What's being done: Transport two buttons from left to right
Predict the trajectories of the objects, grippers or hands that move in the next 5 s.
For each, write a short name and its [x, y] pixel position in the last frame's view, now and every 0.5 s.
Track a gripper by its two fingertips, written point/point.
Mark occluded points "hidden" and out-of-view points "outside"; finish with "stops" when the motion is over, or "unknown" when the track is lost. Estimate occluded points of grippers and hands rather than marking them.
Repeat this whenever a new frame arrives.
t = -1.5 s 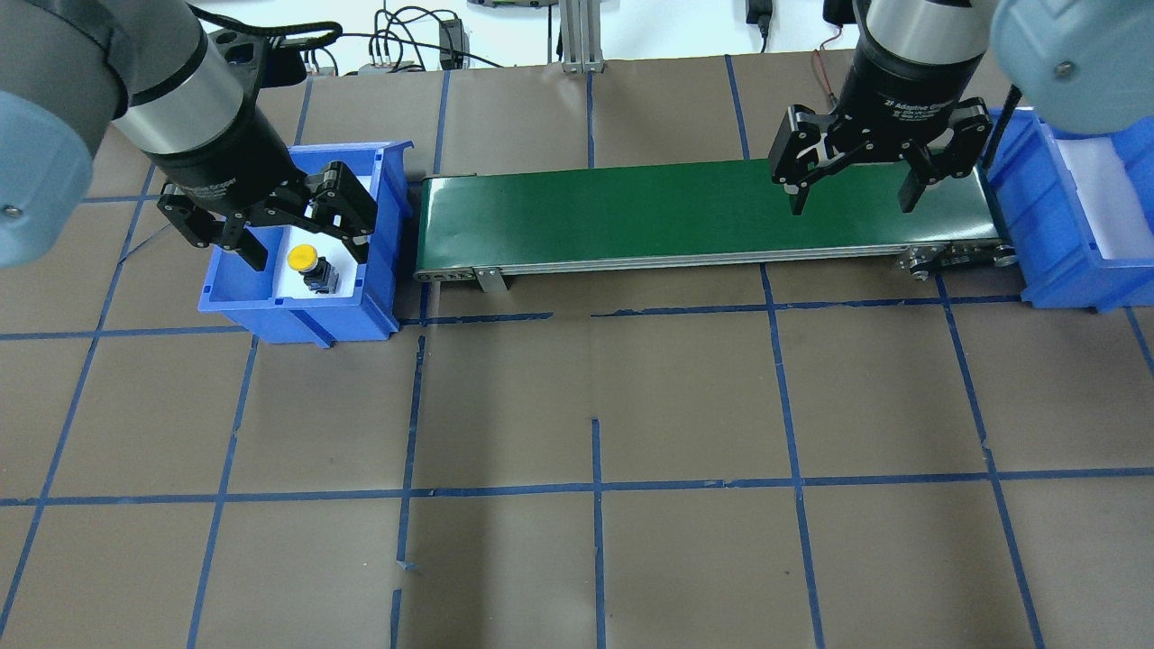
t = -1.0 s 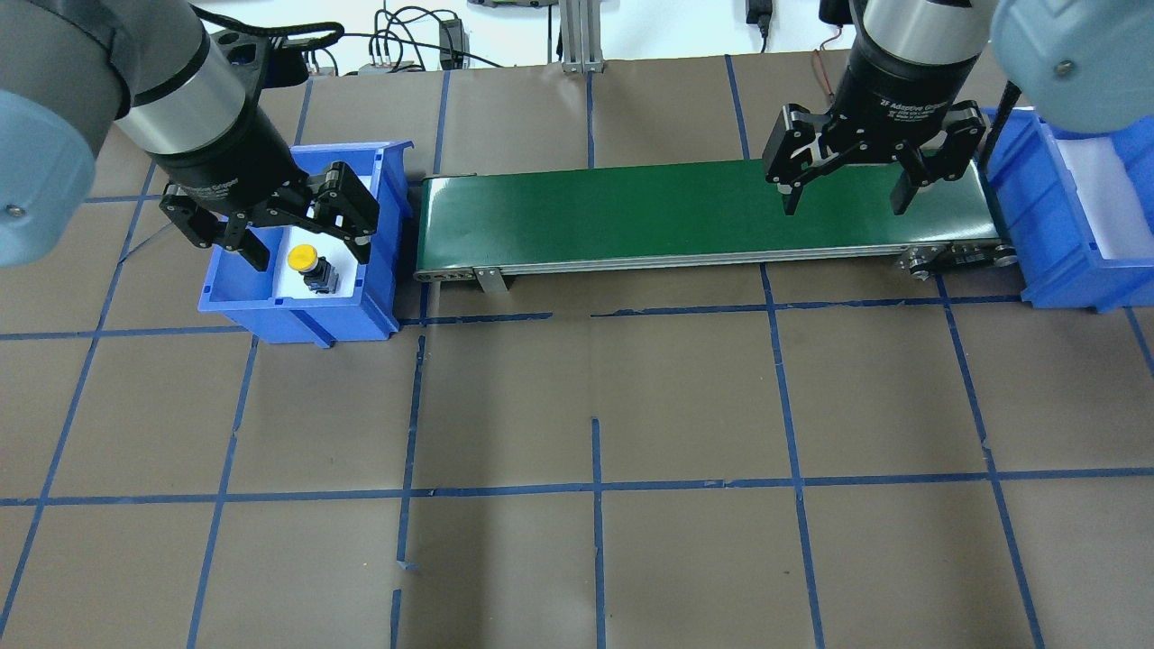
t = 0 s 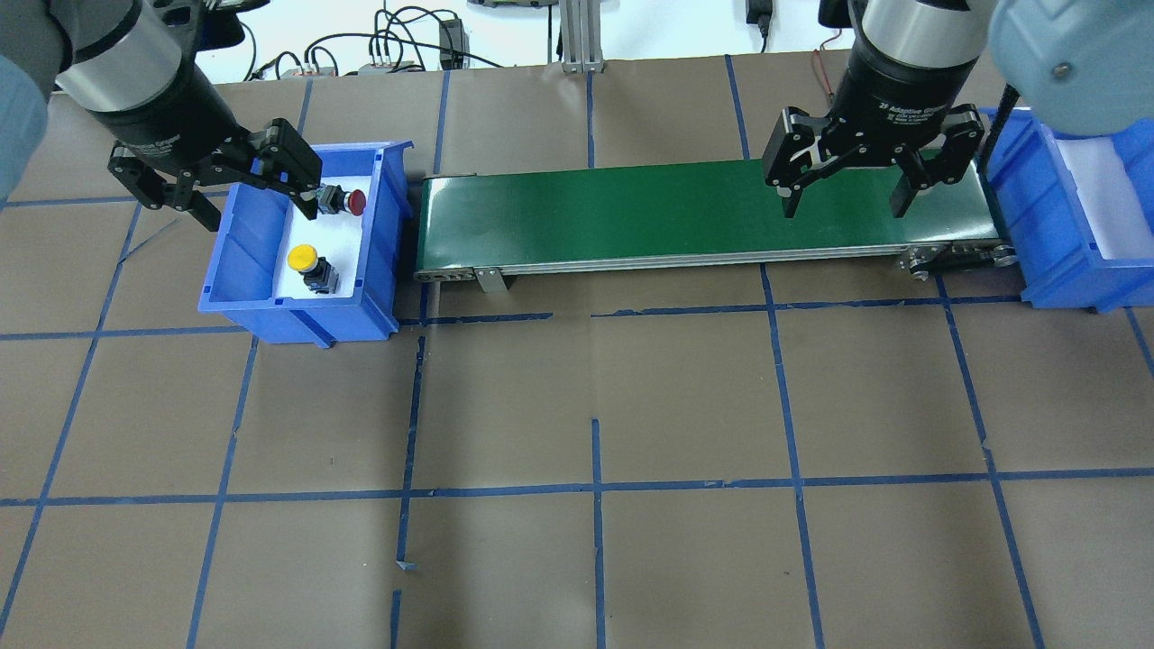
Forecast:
yellow push button: [312, 269] [312, 269] [312, 269] [312, 269] [312, 269] [311, 267] [298, 245] [317, 200] [430, 189] [484, 209] [493, 209]
robot's left gripper: [226, 225]/[315, 213] [259, 221]/[331, 217] [269, 247]/[335, 245] [268, 259]/[333, 255] [276, 259]/[333, 256] [287, 264]/[332, 262] [283, 243]/[312, 242] [292, 193]/[326, 192] [420, 183]/[452, 182] [469, 205]/[499, 205] [460, 204]/[506, 203]
robot's right gripper: [791, 211]/[890, 211] [792, 206]/[892, 206] [797, 207]/[896, 203] [806, 194]/[905, 186] [809, 172]/[911, 163] [800, 144]/[901, 131] [786, 170]/[884, 157] [796, 165]/[895, 153] [786, 154]/[885, 145] [769, 156]/[863, 155] [781, 160]/[876, 161]

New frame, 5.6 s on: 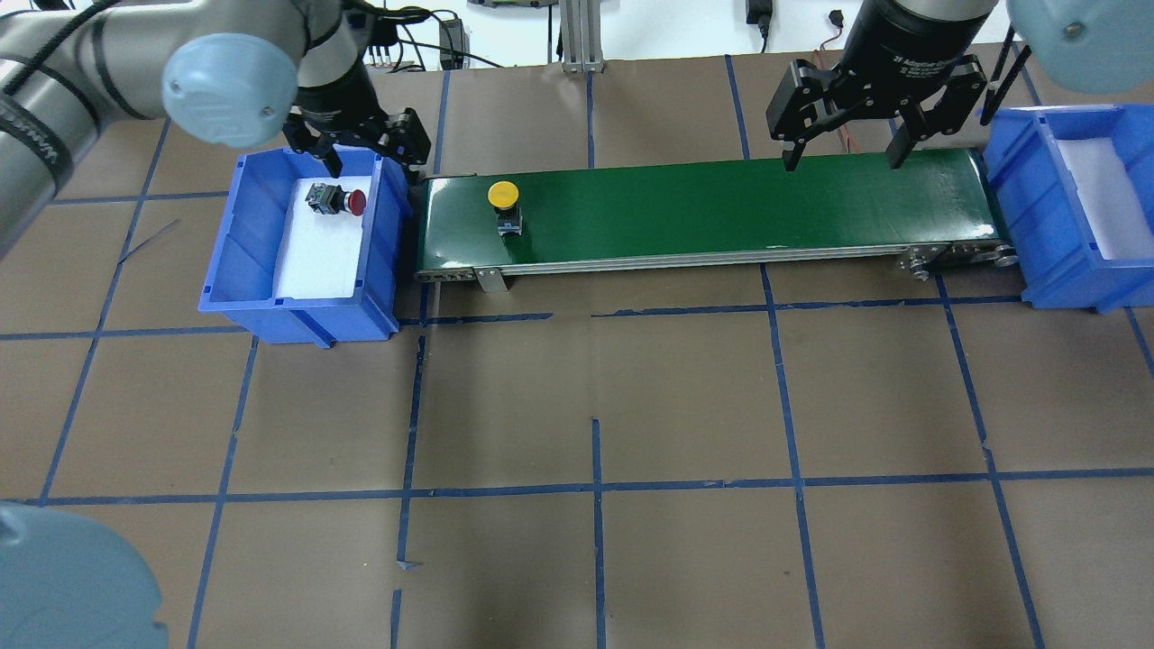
yellow push button: [507, 207] [516, 207] [526, 207] [537, 206] [547, 206] [557, 206] [568, 205] [578, 204] [588, 204] [598, 204] [608, 203]
red push button: [337, 200] [337, 200] [337, 200] [337, 200] [337, 200] [337, 200] [336, 195] [350, 188] [383, 185] [416, 182] [452, 189]
robot's left gripper: [339, 172]/[409, 179] [263, 164]/[319, 188] [277, 164]/[302, 207] [314, 168]/[309, 218] [337, 170]/[321, 219] [342, 171]/[326, 218] [344, 182]/[333, 215] [338, 165]/[333, 188] [342, 141]/[339, 166] [395, 164]/[399, 188] [451, 182]/[456, 205]
robot's right gripper: [791, 164]/[886, 162] [783, 159]/[874, 156] [778, 164]/[866, 160] [789, 166]/[878, 160] [793, 159]/[881, 153] [797, 149]/[886, 144] [807, 141]/[896, 137] [813, 141]/[902, 138] [816, 142]/[904, 140] [820, 140]/[909, 138] [833, 134]/[922, 133]

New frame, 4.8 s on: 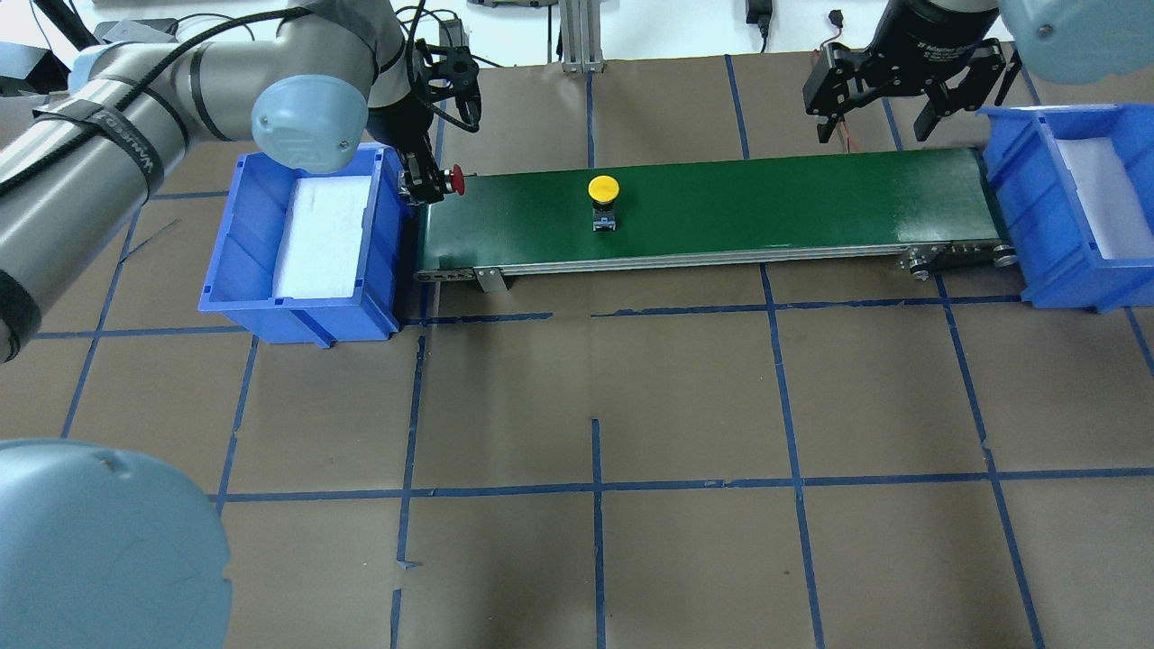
yellow push button: [604, 204] [613, 202] [623, 202] [633, 201] [643, 200] [653, 200] [663, 199] [672, 198] [682, 198] [693, 198] [703, 197]
red push button: [435, 180] [466, 196] [464, 194] [471, 211] [479, 218] [488, 217] [498, 218] [508, 218] [518, 216] [527, 216] [537, 216]
robot's left gripper: [430, 173]/[435, 197] [466, 188]/[475, 209] [460, 185]/[482, 198] [463, 215]/[489, 217] [474, 218]/[500, 218] [478, 221]/[505, 216] [460, 209]/[515, 199] [396, 192]/[475, 187] [300, 226]/[388, 225] [288, 223]/[378, 223] [287, 227]/[377, 227]
robot's right gripper: [825, 137]/[914, 135] [841, 131]/[930, 131] [842, 131]/[931, 130] [842, 136]/[931, 135] [843, 137]/[932, 136] [839, 140]/[927, 138] [830, 145]/[913, 144] [815, 154]/[893, 155] [799, 154]/[873, 157] [798, 158]/[870, 161] [799, 158]/[867, 166]

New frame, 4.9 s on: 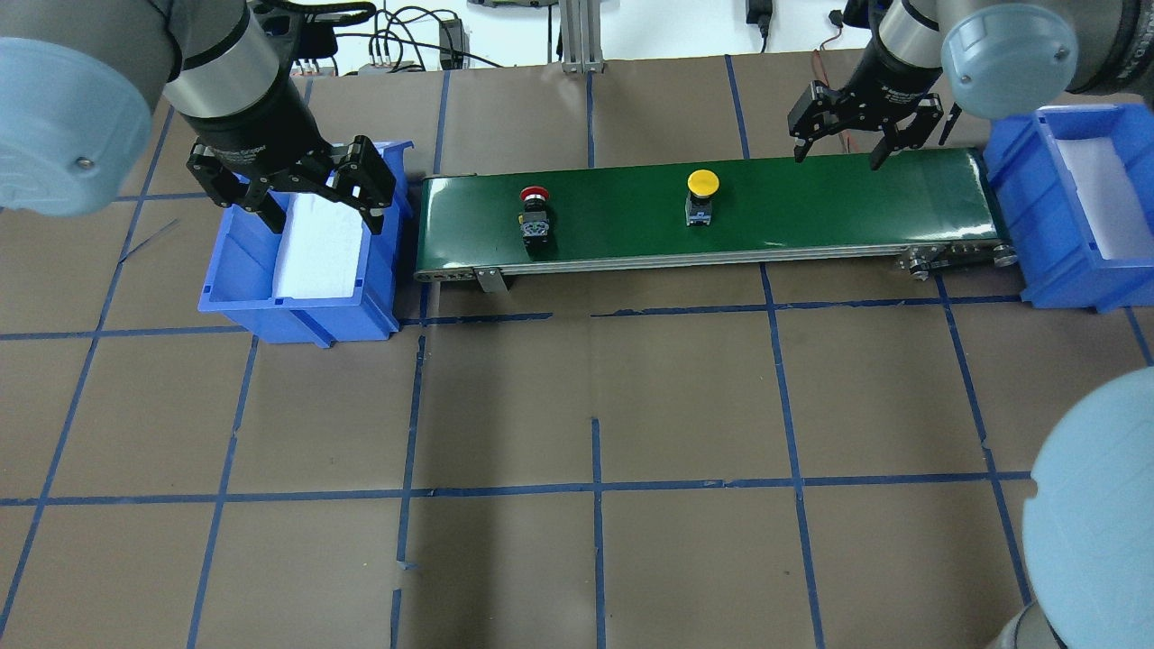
yellow push button: [701, 197] [711, 197] [720, 197] [730, 196] [741, 195] [751, 195] [760, 195] [770, 194] [779, 193] [789, 193] [798, 193]
red push button: [536, 216] [544, 216] [553, 215] [562, 214] [572, 213] [581, 213] [591, 213] [601, 212] [610, 211] [618, 211] [626, 209]
robot's right gripper: [801, 158]/[870, 165] [791, 164]/[857, 174] [787, 165]/[852, 176] [785, 171]/[849, 182] [786, 167]/[850, 179] [786, 164]/[849, 177] [785, 165]/[848, 178] [784, 166]/[848, 178] [783, 172]/[846, 185] [782, 169]/[846, 181] [782, 181]/[844, 192]

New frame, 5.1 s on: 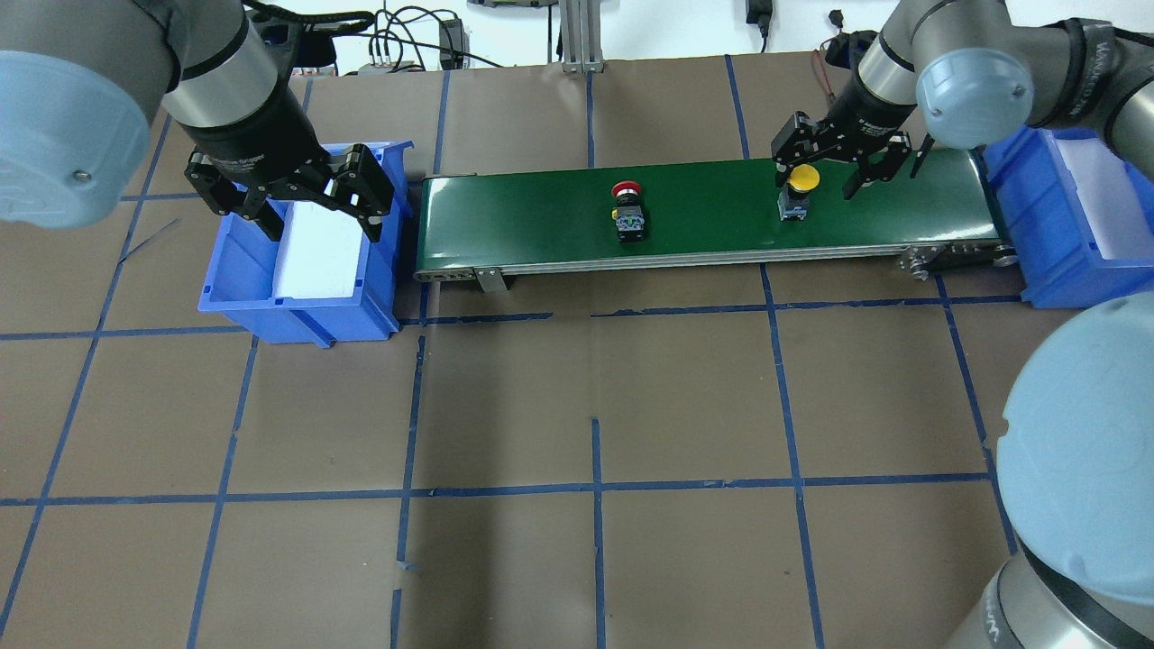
yellow push button: [799, 193] [807, 191] [817, 189] [835, 171] [987, 136] [1104, 125] [1140, 158] [1123, 190] stops
red push button: [627, 209] [636, 209] [645, 209] [654, 209] [662, 208] [671, 207] [680, 207] [688, 207] [697, 206] [707, 206] [716, 206]
robot's right gripper: [781, 182]/[844, 194] [781, 185]/[842, 196] [796, 192]/[837, 198] [820, 178]/[845, 180] [933, 134]/[959, 134] [1105, 125]/[1133, 120] [1132, 163]/outside [1111, 194]/[1135, 191] [1106, 184]/outside [1082, 121]/[1152, 110] [950, 112]/[1015, 99]

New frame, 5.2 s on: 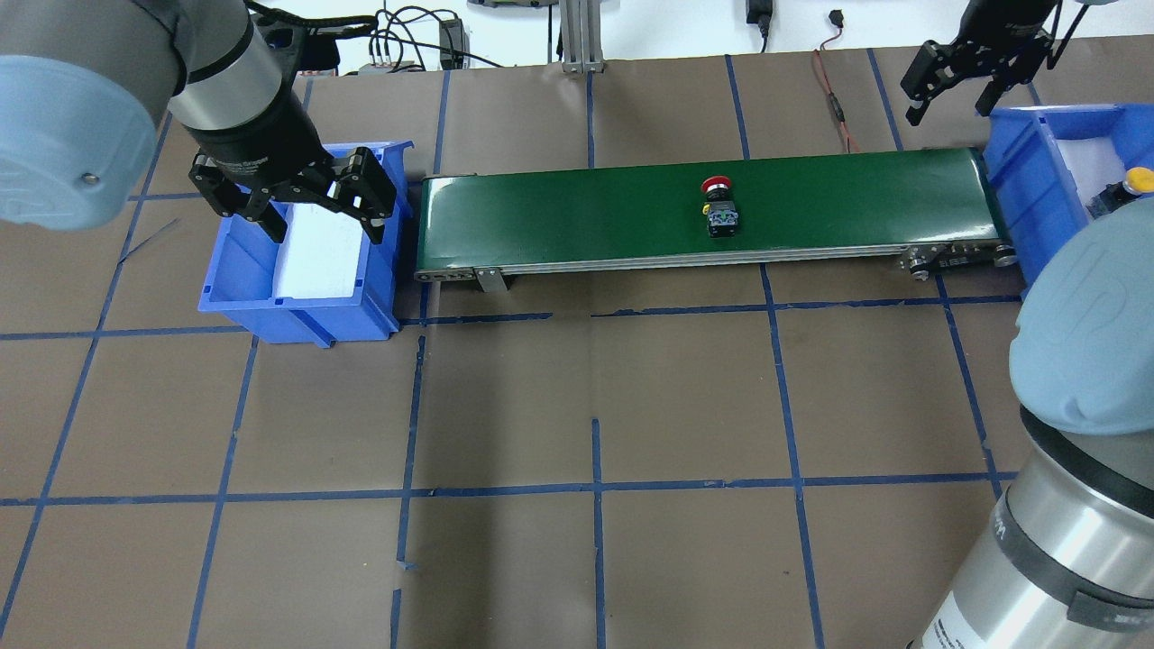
red push button: [719, 206] [728, 205] [736, 204] [745, 204] [753, 204] [762, 204] [770, 202] [778, 202] [787, 202] [797, 202] [802, 202]
robot's right gripper: [918, 120]/[983, 110] [857, 159]/[921, 159] [839, 171]/[902, 174] [833, 170]/[894, 172] [831, 171]/[892, 173] [831, 173]/[892, 176] [830, 173]/[891, 176] [829, 173]/[890, 177] [828, 173]/[890, 177] [825, 173]/[886, 178] [815, 176]/[876, 183]

